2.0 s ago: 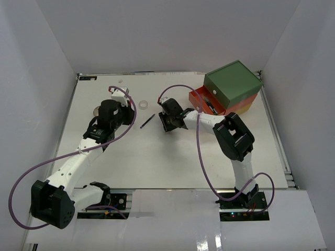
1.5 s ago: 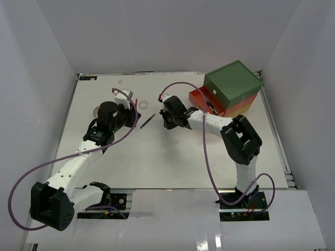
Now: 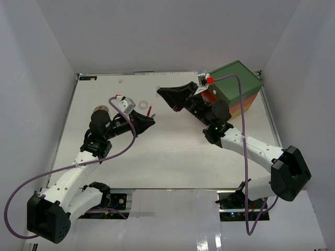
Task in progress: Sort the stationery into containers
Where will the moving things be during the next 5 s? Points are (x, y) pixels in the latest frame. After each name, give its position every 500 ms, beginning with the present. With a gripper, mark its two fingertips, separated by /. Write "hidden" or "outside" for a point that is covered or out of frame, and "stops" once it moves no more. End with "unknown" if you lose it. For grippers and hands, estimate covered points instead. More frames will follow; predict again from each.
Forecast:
red pen: (148, 115) (149, 115) (149, 115) (149, 115) (150, 115) (149, 114) (150, 113) (152, 111) (153, 111) (153, 111) (157, 113)
clear pen cap: (158, 92) (153, 96) (151, 98) (151, 99) (150, 99) (151, 99) (151, 99) (152, 100) (153, 100) (155, 101) (160, 103)
robot's left gripper: (154, 120)/(155, 121) (155, 121)/(156, 122) (155, 120)/(156, 121) (156, 120)/(156, 121) (157, 121)/(157, 122) (156, 120)/(157, 121) (157, 119)/(158, 120) (160, 117)/(160, 118) (161, 116)/(162, 117) (161, 116)/(162, 117) (164, 120)/(164, 122)
robot's right gripper: (158, 89)/(159, 89) (153, 94)/(153, 93) (151, 97)/(151, 96) (151, 97)/(151, 96) (151, 97)/(151, 96) (151, 97)/(152, 97) (152, 97)/(152, 96) (153, 98)/(153, 97) (153, 102)/(154, 97) (160, 110)/(167, 97) (168, 111)/(179, 97)

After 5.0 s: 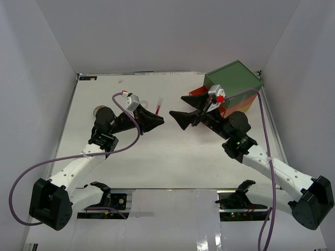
robot's left gripper: (164, 119)/(164, 120) (164, 124)/(165, 126) (164, 125)/(165, 126) (164, 126)/(165, 127) (164, 126)/(165, 127) (165, 126)/(165, 127) (164, 128)/(165, 129) (166, 126)/(166, 127) (167, 125)/(167, 126) stops
robot's right gripper: (169, 111)/(180, 97) (161, 107)/(169, 91) (156, 107)/(163, 96) (155, 106)/(158, 100) (155, 105)/(156, 103) (155, 106)/(156, 104) (156, 109)/(156, 108) (156, 108)/(156, 107) stops

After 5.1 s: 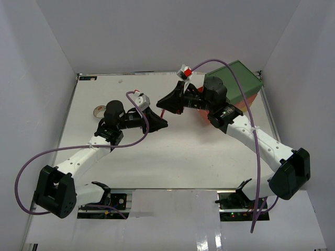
robot's right gripper: (156, 106)/(156, 105) (156, 104)/(156, 103) (156, 103)/(156, 102) (156, 103)/(156, 102) (156, 103)/(157, 102) (156, 109)/(156, 107) (155, 112)/(156, 111) (156, 109)/(156, 108) (155, 111)/(157, 107) (156, 118)/(159, 110) (159, 116)/(162, 107)

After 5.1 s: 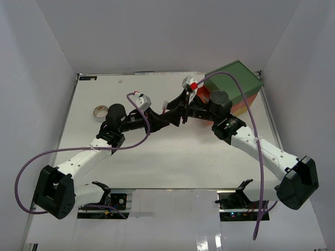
red pen: (163, 113) (164, 114) (164, 114) (166, 114) (175, 110) (192, 104) hidden (207, 108) stops
clear pen cap: (165, 106) (166, 106) (166, 106) (167, 105) (177, 99) (191, 94) hidden hidden (201, 101) stops
robot's left gripper: (169, 121)/(170, 122) (170, 122)/(170, 123) (170, 122)/(171, 123) (171, 122)/(172, 123) (169, 117)/(174, 130) (148, 104)/(163, 110) (140, 108)/(155, 112) (139, 110)/(155, 114) (140, 113)/(155, 117) (145, 115)/(154, 117) (147, 115)/(155, 117)
robot's right gripper: (159, 116)/(162, 107) (160, 109)/(162, 105) (161, 107)/(161, 105) (163, 106)/(164, 105) (170, 100)/(171, 98) (195, 90)/(196, 89) (202, 96)/(204, 95) (200, 98)/(207, 94) (198, 96)/(215, 88) (191, 119)/(205, 110) (192, 124)/(205, 114)

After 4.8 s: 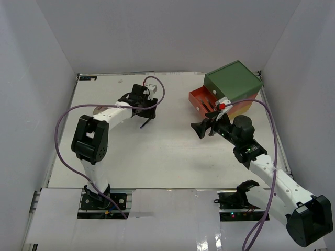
dark purple pen: (148, 121) (148, 121) (150, 121) (156, 115) (159, 115) (160, 116) stops
robot's left gripper: (147, 114)/(155, 116) (148, 117)/(154, 118) (151, 116)/(153, 117) (157, 117)/(158, 117) (161, 107)/(162, 107) (160, 106)/(160, 107) (159, 108)/(160, 109) stops
robot's right gripper: (191, 123)/(204, 114) (192, 124)/(205, 115) (192, 124)/(205, 115) (191, 126)/(203, 116) (172, 124)/(182, 114) (158, 120)/(167, 108) (156, 120)/(161, 110) (156, 119)/(158, 114) (156, 118)/(157, 115) stops

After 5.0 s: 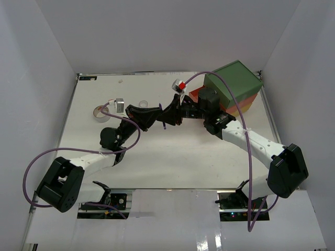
dark purple pen: (162, 116) (162, 116) (163, 116) (162, 115) (162, 115) (162, 115) (162, 115) (162, 115) (173, 117) (182, 128) (185, 133)
robot's left gripper: (161, 108)/(162, 109) (161, 108)/(161, 108) (161, 108)/(161, 108) (161, 108)/(161, 108) (160, 106)/(161, 107) (160, 106)/(161, 107) (161, 107)/(161, 108) (161, 108)/(161, 108) (146, 103)/(156, 111) (132, 111)/(148, 110) (130, 120)/(141, 119)
robot's right gripper: (156, 119)/(157, 116) (156, 119)/(157, 117) (156, 118)/(157, 117) (156, 120)/(157, 119) (157, 125)/(157, 122) (156, 122)/(156, 120) (156, 121)/(156, 120) (156, 120)/(156, 119) (166, 120)/(167, 119) (178, 133)/(178, 132) (180, 136)/(181, 135)

